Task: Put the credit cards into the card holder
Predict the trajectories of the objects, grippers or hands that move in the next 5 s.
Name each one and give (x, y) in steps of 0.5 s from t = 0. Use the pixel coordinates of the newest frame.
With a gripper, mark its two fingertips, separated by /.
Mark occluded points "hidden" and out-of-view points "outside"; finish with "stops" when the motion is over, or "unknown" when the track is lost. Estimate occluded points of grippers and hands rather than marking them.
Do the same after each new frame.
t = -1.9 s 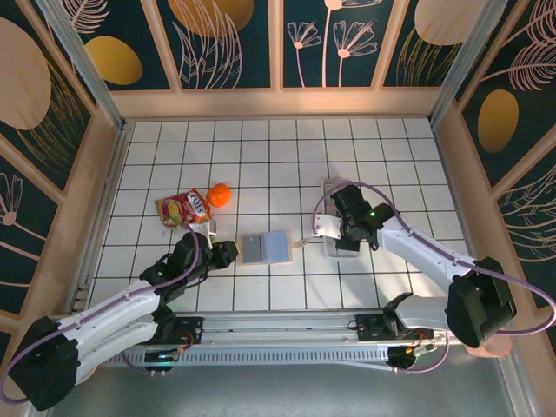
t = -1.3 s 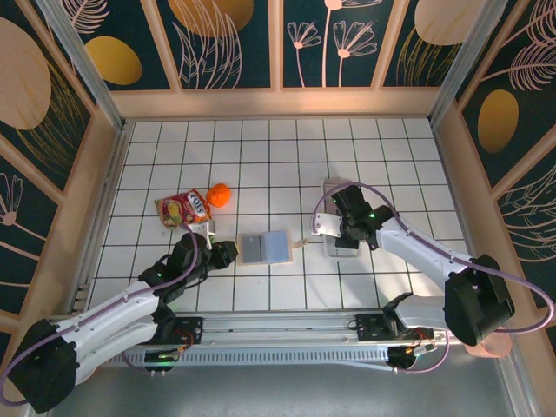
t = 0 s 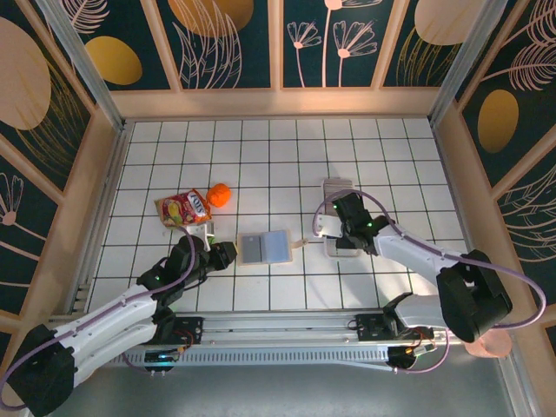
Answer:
blue credit card: hidden hidden hidden hidden hidden hidden hidden hidden (329, 215) (318, 209) (301, 221)
robot's right gripper: (343, 236)/(345, 211) (342, 232)/(343, 204) (343, 230)/(343, 214) (343, 227)/(343, 217) (343, 226)/(343, 218) (344, 226)/(344, 221) (344, 229)/(344, 229) (343, 233)/(343, 233) (325, 208)/(325, 208) (322, 209)/(322, 209) (304, 220)/(304, 220)

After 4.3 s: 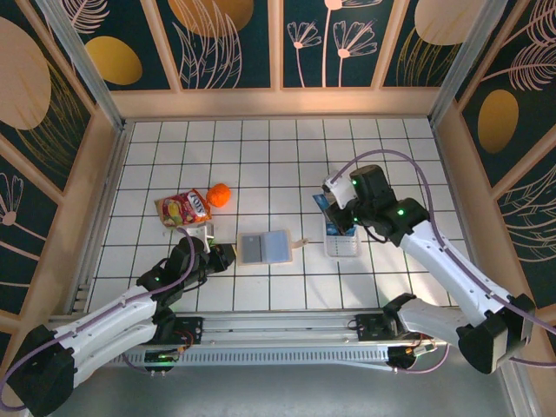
blue credit card: (324, 206) (309, 215) (288, 234) (278, 240) (270, 242) (267, 243) (267, 243) (268, 243) (266, 244) (267, 243) (270, 241)
robot's right gripper: (328, 210)/(328, 210) (312, 216)/(312, 216) (289, 233)/(289, 233) (275, 242)/(275, 242) (270, 245)/(270, 245) (269, 244)/(269, 244) (269, 244)/(269, 244) (270, 245)/(270, 245) (268, 247)/(268, 247) (269, 246)/(269, 246) (271, 242)/(271, 242)

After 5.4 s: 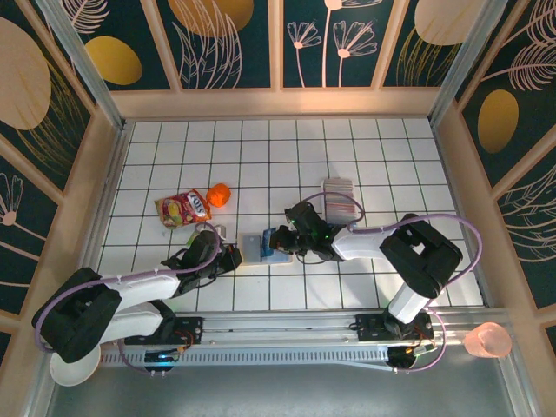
blue credit card: (269, 242) (269, 244) (268, 245) (268, 247) (267, 247) (266, 247) (265, 248) (264, 248) (265, 248) (262, 248) (258, 249)

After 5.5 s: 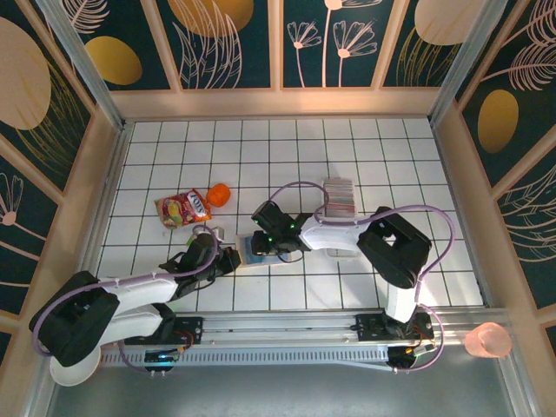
robot's right gripper: (256, 249)/(263, 249) (257, 250)/(262, 250) (255, 248)/(260, 248) (260, 244)/(266, 244) (273, 252)/(283, 252) (270, 252)/(280, 252) (270, 252)/(280, 252) (265, 253)/(274, 253) (260, 251)/(268, 251) (254, 252)/(262, 252) (248, 252)/(255, 252)

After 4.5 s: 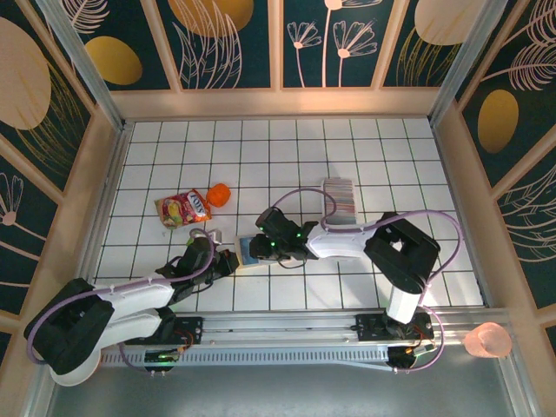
robot's left gripper: (237, 259)/(237, 259) (237, 259)/(237, 259) (231, 253)/(231, 253) (222, 250)/(222, 250) stops
robot's right gripper: (254, 252)/(262, 252) (248, 252)/(255, 252) (240, 247)/(247, 247) (225, 230)/(234, 230) (269, 250)/(284, 251) (266, 252)/(280, 253) (255, 251)/(270, 253) (247, 251)/(261, 253) (242, 247)/(256, 249) (236, 243)/(249, 246) (233, 241)/(246, 245)

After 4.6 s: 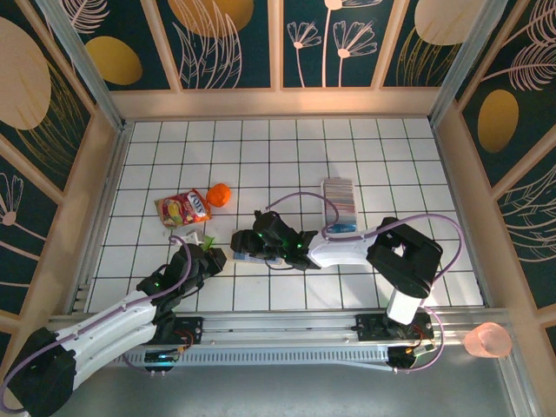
beige card holder with clear sleeves: (257, 248) (257, 248) (257, 248) (257, 248) (257, 248) (260, 249) (266, 252) stops
robot's left gripper: (222, 253)/(223, 252) (222, 253)/(223, 253) (221, 253)/(224, 252) (228, 238)/(238, 235) (232, 244)/(242, 242) (239, 250)/(246, 249) (243, 255)/(249, 254) stops
robot's right gripper: (234, 243)/(247, 246) (235, 242)/(248, 246) (262, 245)/(275, 247) (284, 211)/(291, 207) (323, 225)/(328, 205) (340, 234)/(340, 208) (342, 233)/(339, 208) (339, 234)/(336, 210) (338, 229)/(336, 217) (338, 226)/(337, 216) (339, 221)/(338, 216)

